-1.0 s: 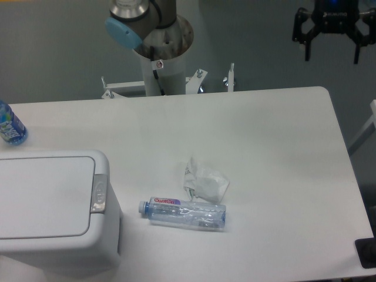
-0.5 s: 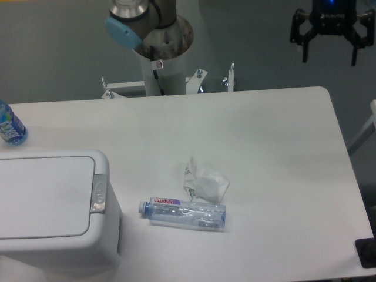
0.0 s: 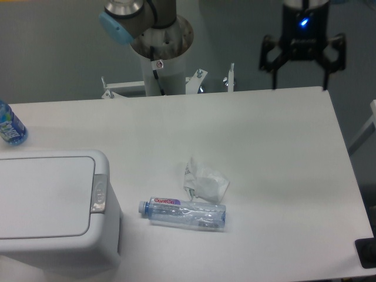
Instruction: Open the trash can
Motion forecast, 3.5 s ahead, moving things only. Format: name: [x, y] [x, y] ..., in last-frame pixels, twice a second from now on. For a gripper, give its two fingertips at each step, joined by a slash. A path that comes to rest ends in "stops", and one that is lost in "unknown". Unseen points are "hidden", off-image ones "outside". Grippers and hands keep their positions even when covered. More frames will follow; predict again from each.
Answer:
white trash can lid: [45, 197] [45, 197] [45, 197] [45, 197] [32, 186] [4, 161] hidden hidden
gripper: [322, 88]/[276, 88] [258, 135]/[212, 134] [193, 181]/[145, 181] [162, 194]/[114, 191] [154, 201]/[107, 197] [152, 202]/[105, 199] [159, 202]/[109, 198] [233, 186]/[184, 186]

